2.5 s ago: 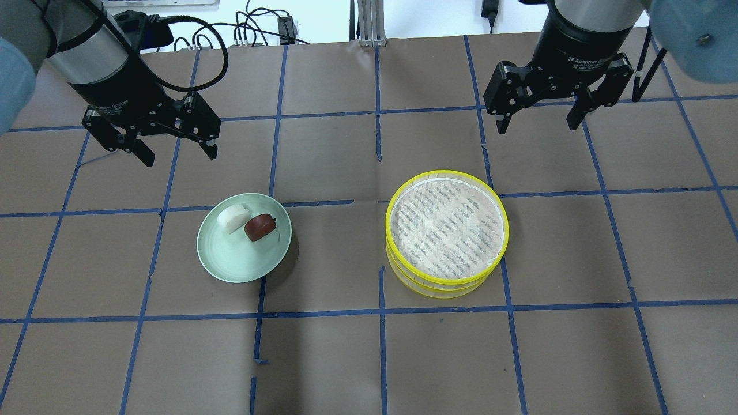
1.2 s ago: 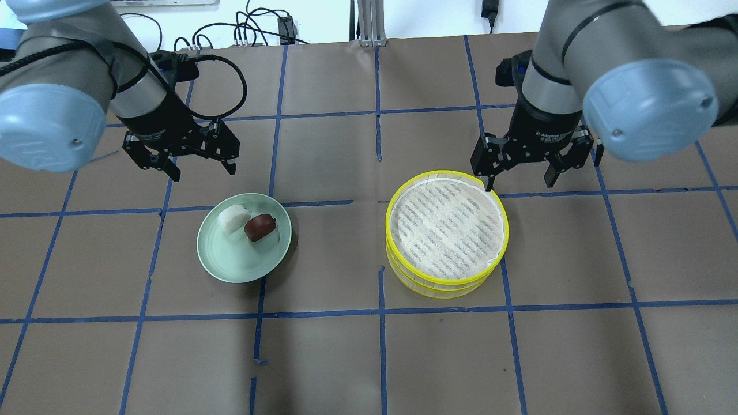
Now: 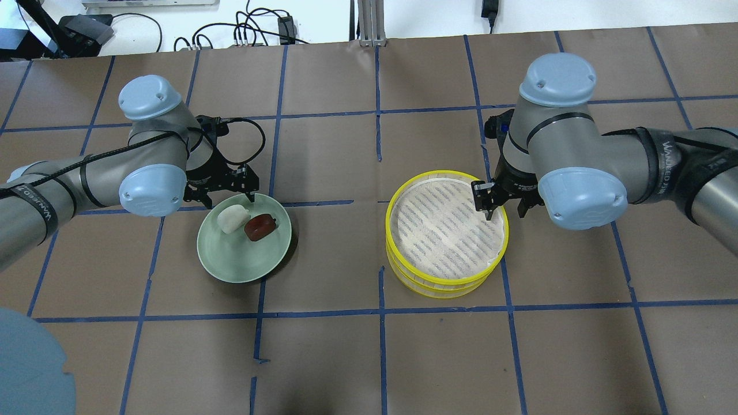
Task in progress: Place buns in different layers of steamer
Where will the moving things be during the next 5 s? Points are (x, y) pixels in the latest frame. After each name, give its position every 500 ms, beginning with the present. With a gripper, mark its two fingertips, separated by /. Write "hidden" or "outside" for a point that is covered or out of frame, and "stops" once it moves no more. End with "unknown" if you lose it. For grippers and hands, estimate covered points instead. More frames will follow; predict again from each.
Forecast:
white bun: (233, 218) (233, 218) (233, 218) (235, 220) (231, 210) (236, 192) (318, 185) (407, 207) (424, 224) (425, 226) hidden
yellow steamer layer with smooth liner: (446, 229) (450, 223) (454, 217) (503, 207) (545, 210) (566, 214) (565, 217) (565, 217) (565, 217) (524, 213) (463, 216)
robot's left gripper: (213, 206)/(252, 199) (209, 211)/(243, 202) (212, 212)/(243, 203) (226, 215)/(242, 210) (230, 207)/(233, 206) (231, 187)/(233, 187) (315, 176)/(318, 175) (405, 199)/(407, 198) (411, 216)/(432, 200) (339, 184)/(380, 167) (256, 192)/(297, 183)
robot's right gripper: (485, 213)/(523, 210) (503, 214)/(511, 214) (507, 212)/(511, 212) (556, 196)/(560, 196) (616, 194)/(620, 193) (619, 195)/(623, 194) (618, 197)/(622, 197) (618, 198)/(622, 197) (618, 197)/(622, 196) (587, 194)/(591, 193) (516, 200)/(520, 199)

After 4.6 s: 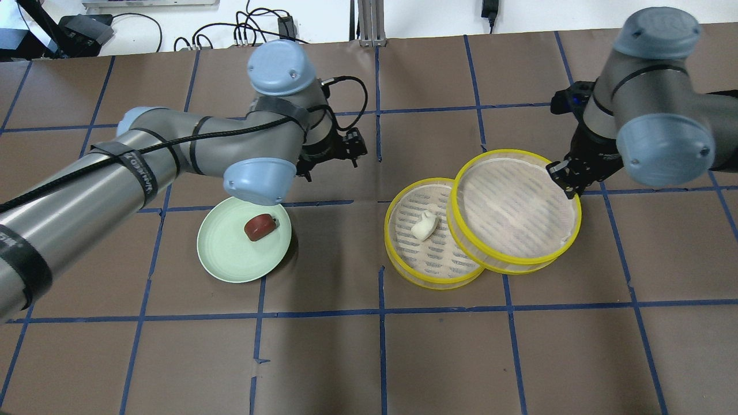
reddish-brown bun: (261, 227) (261, 227) (261, 227) (259, 224) (257, 214) (260, 193) (280, 190) (285, 188) (317, 174) (376, 178) (412, 195)
yellow steamer layer with smooth liner: (514, 212) (455, 217) (444, 219) stops
robot's left gripper: (314, 178)/(355, 164) (251, 201)/(292, 192) (239, 222)/(279, 215) (249, 231)/(270, 227) (252, 214)/(256, 213) (259, 193)/(263, 192) (278, 190)/(282, 189) (282, 189)/(286, 187) (314, 173)/(318, 171) (373, 175)/(377, 172) (412, 196)/(426, 185)
robot's right gripper: (571, 193)/(575, 192) (508, 202)/(513, 202) (499, 202)/(503, 201) (499, 202)/(503, 201) (502, 204)/(506, 204) (501, 204)/(505, 204) (500, 206)/(504, 205) (499, 207)/(503, 207) (492, 202)/(518, 196) (499, 150)/(554, 141) (506, 109)/(569, 103)

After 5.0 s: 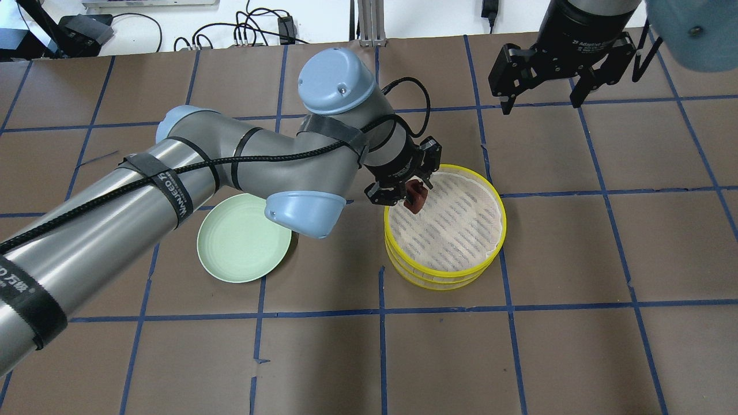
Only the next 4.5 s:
reddish-brown bun: (415, 197) (420, 214) (425, 231) stops
robot's left gripper: (413, 198)/(428, 185) (407, 204)/(443, 172) (366, 171)/(410, 149) (261, 141)/(308, 131) (182, 133)/(234, 122) (146, 145)/(204, 135) (146, 153)/(205, 144) stops

